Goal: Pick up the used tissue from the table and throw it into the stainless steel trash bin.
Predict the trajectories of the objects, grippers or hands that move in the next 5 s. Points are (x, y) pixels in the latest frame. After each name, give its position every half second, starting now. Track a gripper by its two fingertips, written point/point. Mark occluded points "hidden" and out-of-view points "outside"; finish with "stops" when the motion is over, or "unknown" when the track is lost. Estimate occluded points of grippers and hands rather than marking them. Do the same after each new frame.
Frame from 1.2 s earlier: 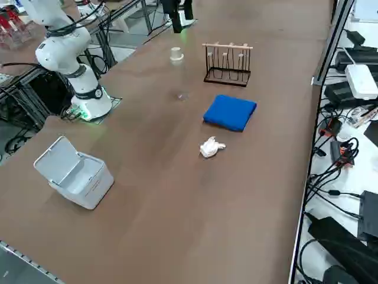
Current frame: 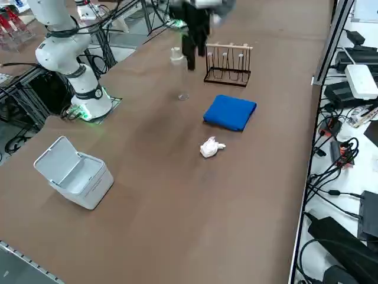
crumpled white tissue: (211, 147) (211, 147) (211, 147) (211, 147) (211, 147) (211, 147) (211, 147) (205, 146) (191, 146) (155, 149) (111, 153)
gripper: (192, 72)/(203, 59) (201, 113)/(211, 99) (206, 132)/(215, 118) (203, 146)/(212, 132) (202, 153)/(209, 140) (206, 155)/(214, 142) (207, 156)/(214, 146) (208, 152)/(211, 146) (194, 151)/(197, 146) (155, 153)/(159, 146) (109, 161)/(114, 153)

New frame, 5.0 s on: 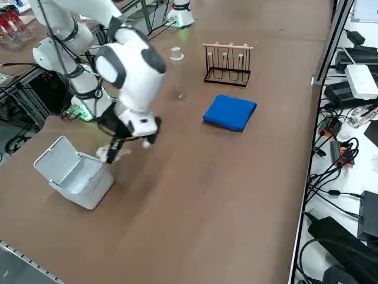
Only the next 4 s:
crumpled white tissue: (111, 153) (89, 163) (85, 172) (87, 179) stops
gripper: (109, 161)/(114, 153) (83, 172)/(87, 162) (81, 178)/(89, 159) (80, 176)/(90, 155) (119, 144)/(126, 125) (160, 115)/(167, 95) (184, 80)/(194, 62) (185, 48)/(197, 32) (182, 32)/(193, 17)

